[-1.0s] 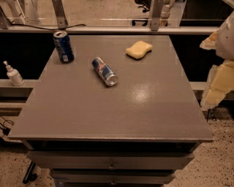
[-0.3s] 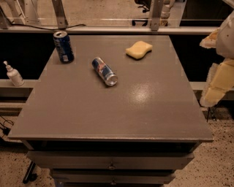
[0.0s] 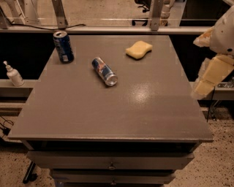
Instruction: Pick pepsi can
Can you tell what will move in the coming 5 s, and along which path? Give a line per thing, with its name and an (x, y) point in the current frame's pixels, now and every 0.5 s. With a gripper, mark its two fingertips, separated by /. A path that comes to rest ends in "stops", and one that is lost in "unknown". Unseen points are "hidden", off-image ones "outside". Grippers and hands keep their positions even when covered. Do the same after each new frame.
robot gripper with yellow fingers: (195, 96)/(195, 42) (168, 78)/(173, 32) (139, 62)/(148, 18) (133, 62)/(143, 20) (114, 62)/(127, 24) (94, 60)/(112, 27) (76, 57)/(97, 28) (61, 57)/(84, 33) (53, 58)/(73, 38) (55, 56)/(73, 39) (56, 54)/(68, 41)

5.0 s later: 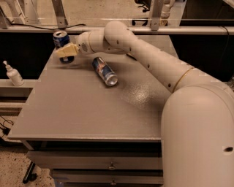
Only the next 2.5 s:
blue Pepsi can: (64, 47) (65, 44) (68, 41) (72, 36) (78, 33) (85, 29)
robot gripper with yellow fingers: (56, 54)/(68, 41) (58, 48)/(64, 39) (61, 44)/(66, 35) (66, 40)/(70, 31) (72, 37)/(77, 26) (79, 34)/(84, 22)

